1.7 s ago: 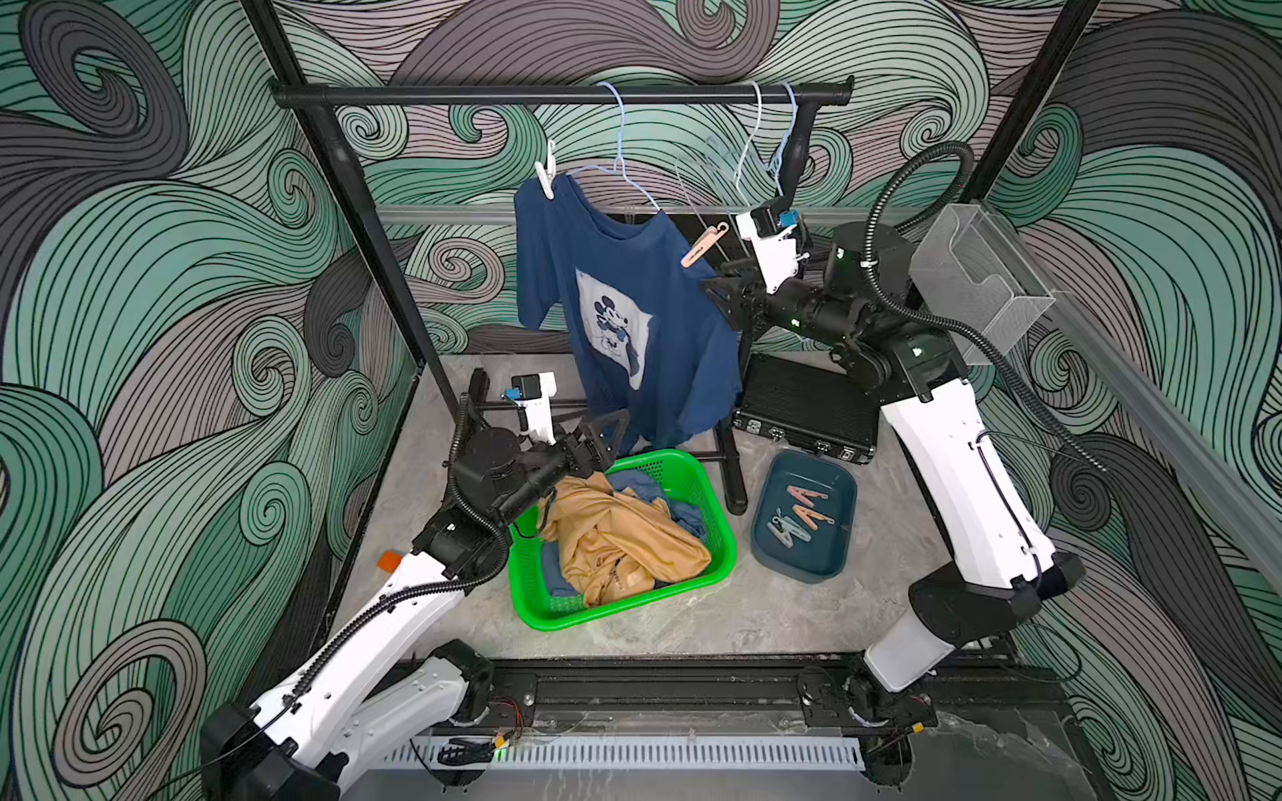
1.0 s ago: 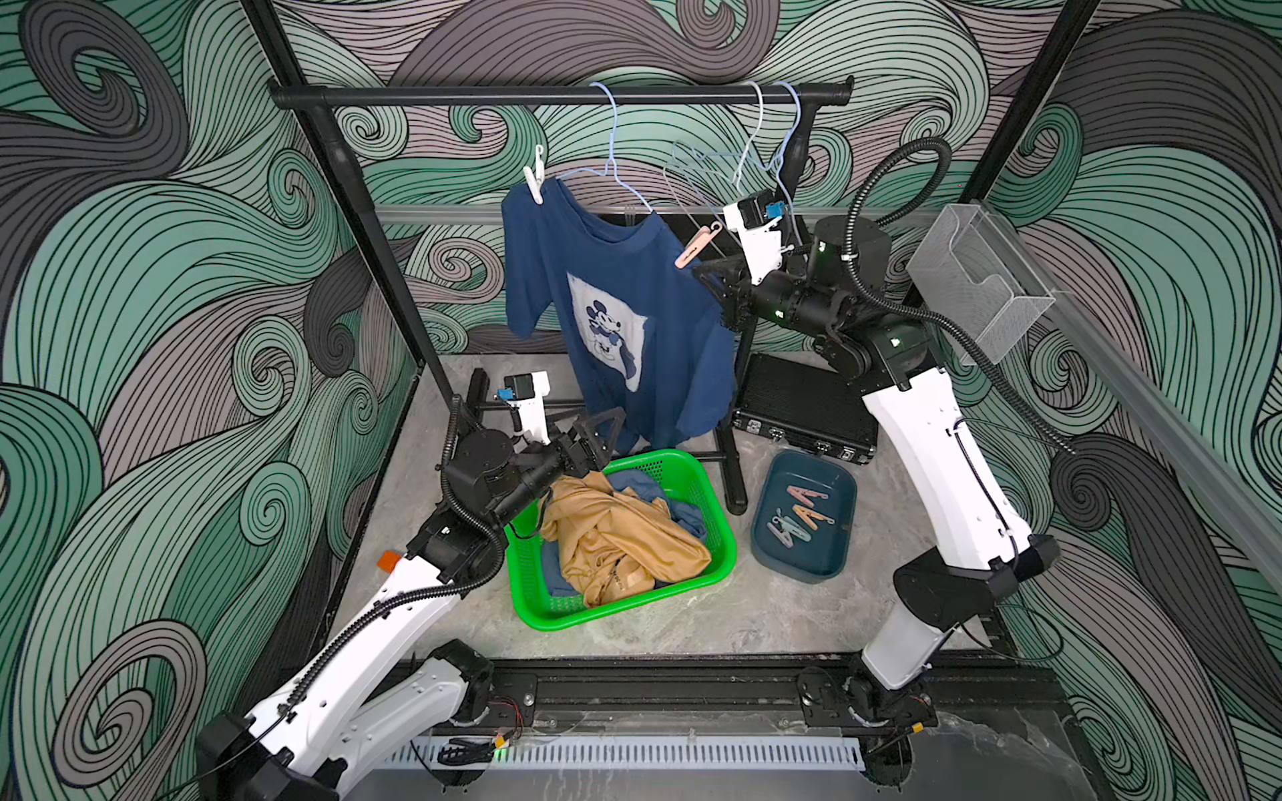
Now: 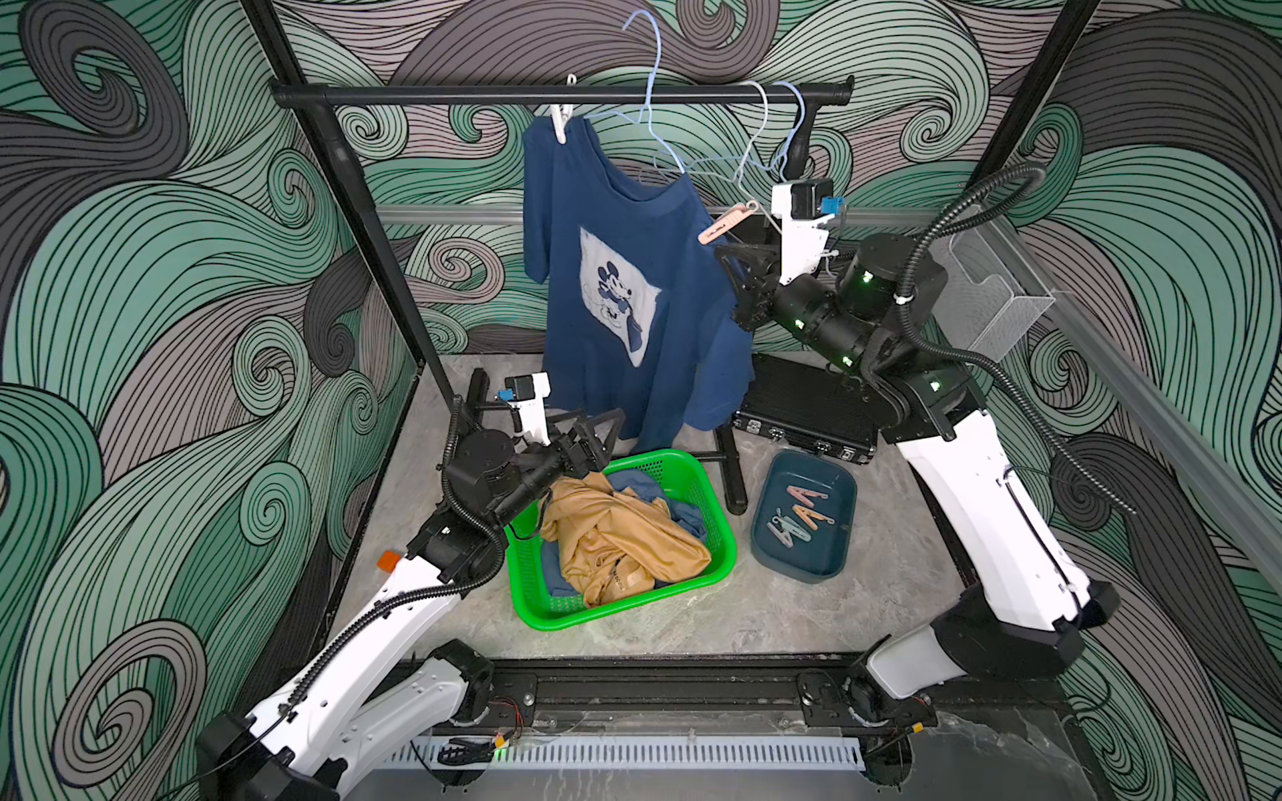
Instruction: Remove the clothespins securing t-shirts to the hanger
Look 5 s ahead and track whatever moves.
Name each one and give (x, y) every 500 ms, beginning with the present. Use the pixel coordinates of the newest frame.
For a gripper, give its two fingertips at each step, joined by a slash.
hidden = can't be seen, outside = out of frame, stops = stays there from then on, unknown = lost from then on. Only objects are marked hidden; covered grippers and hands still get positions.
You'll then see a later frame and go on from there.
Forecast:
navy Mickey Mouse t-shirt: (633, 292) (650, 329) (665, 362) (683, 326) (665, 296) (657, 378) (650, 460) (642, 510) (634, 510) stops
pale blue wire hanger: (645, 146) (658, 190) (673, 226) (717, 152) (731, 84) (690, 210) (648, 337) (618, 420) (609, 428) stops
pink clothespin: (727, 222) (755, 268) (787, 310) (877, 276) (905, 248) (840, 325) (774, 401) (727, 448) (713, 446) (707, 439) (701, 440)
white clothespin: (563, 112) (563, 166) (559, 212) (563, 104) (565, 26) (551, 176) (537, 326) (529, 417) hidden hidden hidden
robot's left gripper: (584, 412)/(619, 413) (567, 411)/(609, 414) (540, 415)/(589, 432) (518, 429)/(570, 446) (506, 440)/(559, 457) (507, 449)/(559, 468) (515, 452)/(565, 478) (539, 452)/(580, 488) (571, 397)/(603, 452) (585, 372)/(610, 405) (577, 375)/(601, 392)
robot's right gripper: (721, 248)/(723, 247) (742, 302)/(744, 301) (778, 340)/(779, 339) (848, 311)/(849, 309) (869, 286)/(871, 284) (808, 396)/(810, 394) (764, 435)/(765, 434) (724, 480)/(725, 479) (716, 462)/(716, 461) (710, 458)/(710, 457) (699, 463)/(699, 462)

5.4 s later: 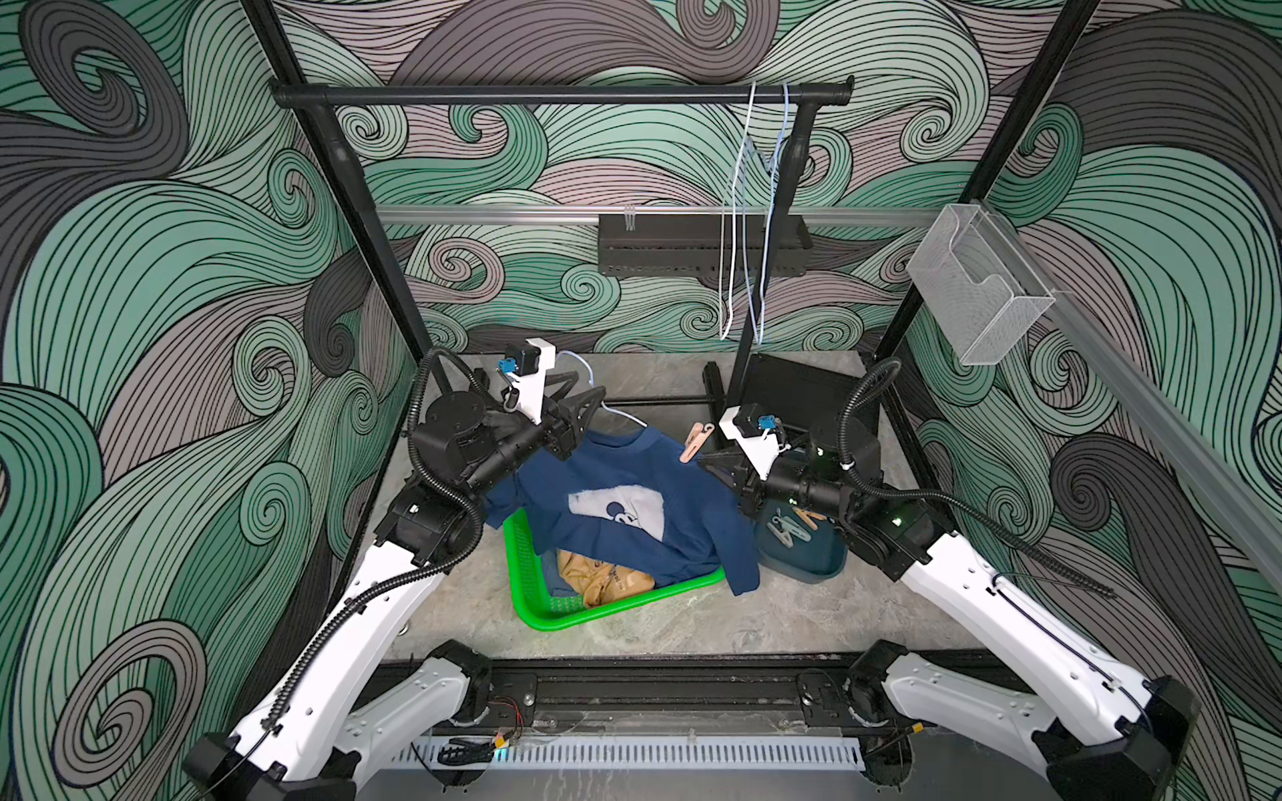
pale blue wire hanger: (599, 421) (602, 425) (604, 430) (607, 435) (610, 441) stops
pink clothespin: (697, 441) (702, 439) (706, 437) (711, 435) (713, 448) (716, 459) stops
robot's left gripper: (576, 375)/(601, 389) (598, 375)/(600, 377) (594, 379)/(596, 381) (606, 406)/(608, 408) (606, 420)/(608, 422) stops
robot's right gripper: (699, 461)/(700, 459) (701, 465)/(704, 460) (704, 477)/(734, 430) (730, 475)/(753, 423) (719, 460)/(726, 421) (713, 467)/(715, 428) (707, 468)/(706, 435) (712, 471)/(711, 446) (712, 468)/(712, 453) (712, 456)/(712, 450) (710, 448)/(711, 442)

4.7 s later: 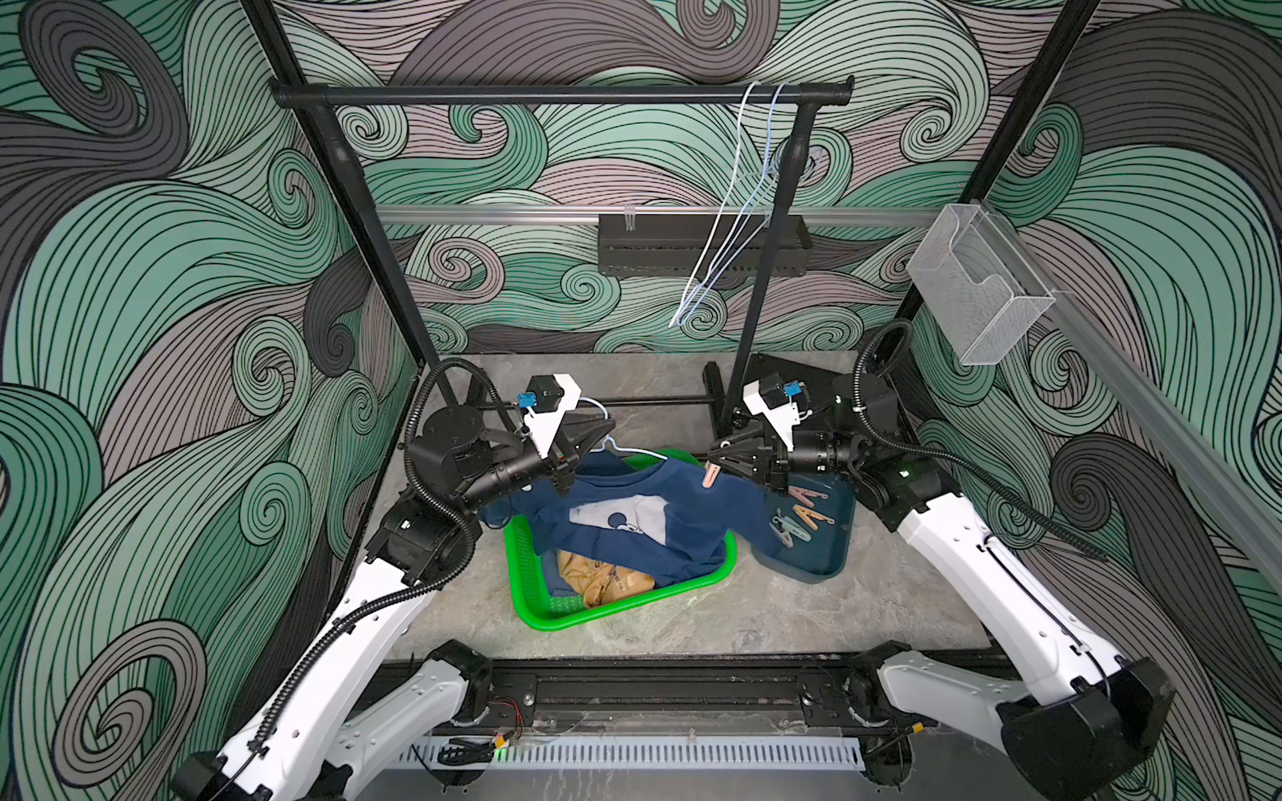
pink clothespin: (715, 469) (722, 457) (751, 448) (800, 483) (802, 513) (811, 543) stops
robot's right gripper: (709, 456)/(710, 450) (714, 445)/(716, 439) (751, 420)/(755, 416) (798, 490)/(804, 487) (798, 521)/(805, 517) (791, 515)/(817, 501) (810, 461)/(843, 435) (675, 480)/(687, 443) (625, 467)/(634, 435) (606, 461)/(610, 444) (605, 448)/(605, 446)

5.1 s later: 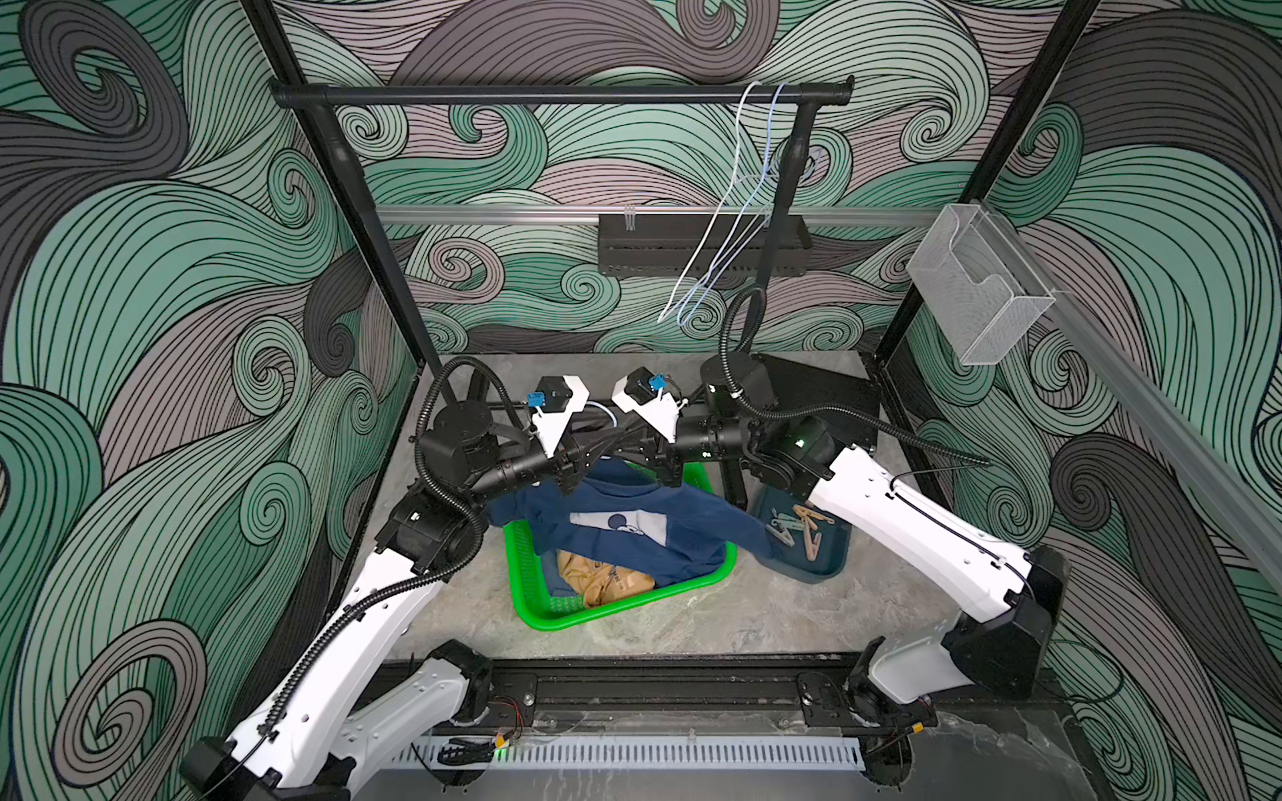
navy Mickey Mouse t-shirt: (631, 521) (639, 516) (647, 507) (655, 498) stops
pale blue wire hanger: (619, 451) (654, 441) (676, 426) (694, 409) (707, 395) (699, 390) (699, 389) (699, 390) (699, 393) (699, 394) (691, 403)
white clothespin: (535, 475) (572, 448) (594, 425) (612, 404) (626, 386) (620, 386) stops
robot's left gripper: (614, 419)/(625, 434) (600, 418)/(621, 451) (609, 405)/(630, 432) (615, 367)/(624, 390) (620, 377)/(621, 399) (618, 375)/(617, 399) (617, 376)/(616, 395) (618, 376)/(616, 397) (619, 377)/(618, 390) stops
robot's right gripper: (605, 449)/(606, 447) (635, 438)/(635, 436) (714, 411)/(715, 410) (711, 404)/(712, 403) (702, 386)/(703, 384) stops

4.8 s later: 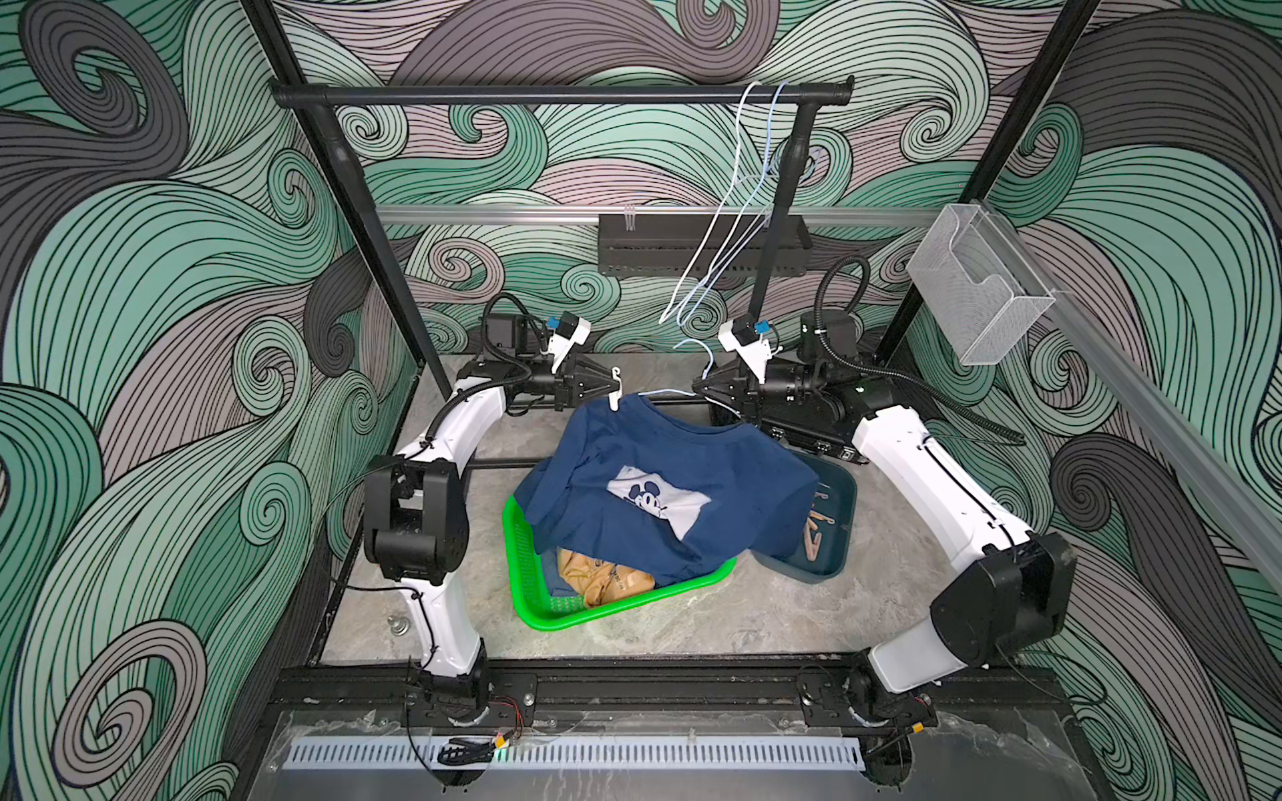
navy Mickey Mouse t-shirt: (657, 489) (653, 501) (647, 513) (640, 525) stops
pale blue wire hanger: (699, 394) (679, 416) (659, 442) (642, 488) (640, 537) (634, 576) (633, 587) stops
white clothespin: (615, 386) (610, 381) (604, 378) (592, 390) (590, 405) (608, 421) (682, 455) (780, 489) (818, 499) (819, 507) hidden
robot's left gripper: (620, 380)/(620, 386) (616, 367)/(617, 372) (606, 367)/(609, 372) (592, 378)/(595, 384) (589, 392)/(592, 398) (596, 407)/(599, 412) (689, 443)/(691, 449) (798, 481)/(800, 486) (812, 497)/(815, 502) (810, 495)/(818, 510) (769, 441)/(784, 467)
robot's right gripper: (695, 386)/(695, 385) (695, 398)/(695, 396) (651, 440)/(651, 438) (631, 492)/(632, 485) (641, 555)/(641, 533) (661, 579)/(664, 519) (733, 502)/(769, 452) (833, 442)/(901, 426) (843, 446)/(913, 436) (844, 450)/(914, 440) (821, 467)/(884, 448)

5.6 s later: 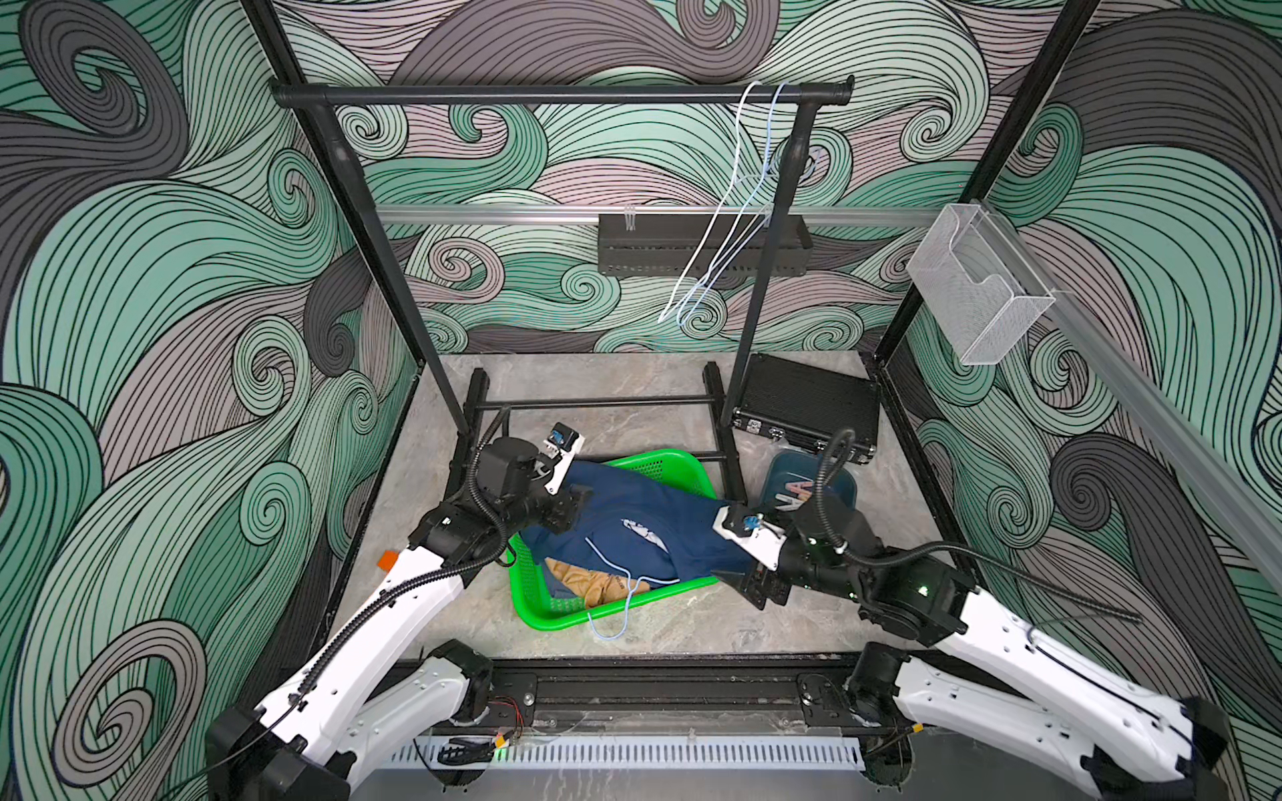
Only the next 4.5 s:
pale blue wire hanger: (633, 587) (633, 587) (633, 587) (633, 587) (633, 587) (633, 559) (643, 507) (657, 493) (662, 484) (668, 474)
robot's left gripper: (562, 476)/(590, 493) (530, 496)/(561, 508) (517, 500)/(550, 510) (513, 500)/(547, 509) (513, 502)/(546, 511) (509, 494)/(546, 504) (513, 452)/(552, 472) (524, 437)/(557, 464) (536, 446)/(545, 453) (525, 441)/(526, 441)
robot's right gripper: (713, 573)/(733, 523) (663, 586)/(670, 555) (645, 594)/(648, 570) (641, 585)/(644, 570) (644, 582)/(646, 569) (650, 558)/(650, 557) (666, 518)/(667, 517) (675, 508)/(675, 506) (677, 506)/(677, 504) (684, 497)/(684, 496)

